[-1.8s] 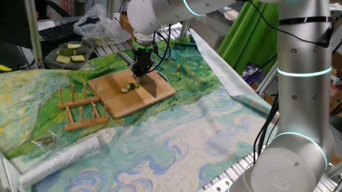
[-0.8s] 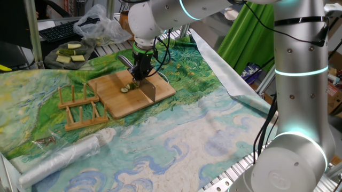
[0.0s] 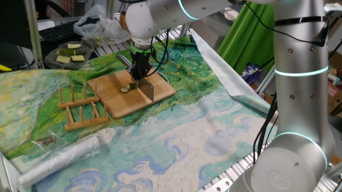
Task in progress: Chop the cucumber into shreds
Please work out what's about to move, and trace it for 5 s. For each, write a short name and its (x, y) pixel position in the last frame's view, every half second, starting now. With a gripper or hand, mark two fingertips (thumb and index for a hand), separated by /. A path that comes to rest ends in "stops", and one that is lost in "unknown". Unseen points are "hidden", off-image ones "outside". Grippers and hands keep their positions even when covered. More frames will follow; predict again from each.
steel cleaver: (139, 81) (139, 79) (139, 81) (139, 81) (139, 80) (139, 79) (139, 79) (140, 79) (139, 79) (140, 78) (138, 73)
human hand: outside outside outside outside outside outside outside (52, 9)/(54, 11) (75, 15)/(77, 19) (90, 21)/(90, 26) (84, 16)/(84, 22)
gripper: (137, 84)/(137, 84) (138, 83)/(138, 83) (138, 84)/(138, 84) (137, 84)/(137, 84) (138, 83)/(138, 83) (139, 82)/(139, 82) (138, 82)/(138, 82) (138, 82)/(138, 82) (138, 83)/(138, 83) (138, 82)/(138, 82) (136, 76)/(136, 76)

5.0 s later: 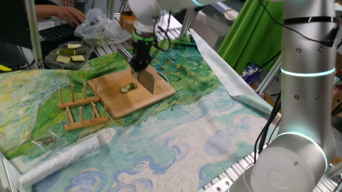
steel cleaver: (138, 73) (132, 68) (122, 65) (119, 67) (117, 67) (117, 66) (114, 66) (104, 68) (94, 74) (92, 83) (94, 90)
human hand: (84, 16)/(84, 22) (67, 14)/(69, 18) (65, 18)/(69, 21) (64, 18)/(68, 22) (64, 19)/(69, 23) (65, 19)/(69, 23) (65, 17)/(68, 21) stops
gripper: (136, 76)/(136, 76) (129, 71)/(129, 70) (118, 67)/(118, 67) (113, 69)/(114, 69) (113, 69)/(113, 69) (114, 69)/(114, 69) (113, 69)/(113, 69) (101, 70)/(102, 70) (91, 74)/(91, 74) (92, 83)/(92, 82) (91, 88)/(92, 88)

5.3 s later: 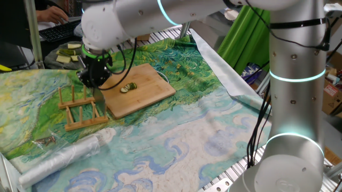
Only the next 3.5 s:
steel cleaver: (96, 93) (96, 98) stops
gripper: (93, 91)/(93, 91) (93, 96)/(93, 96) (93, 99)/(94, 99) (93, 100)/(94, 100) (91, 100)/(96, 99) (91, 94)/(100, 92) (101, 86)/(110, 84) (110, 83)/(118, 80)

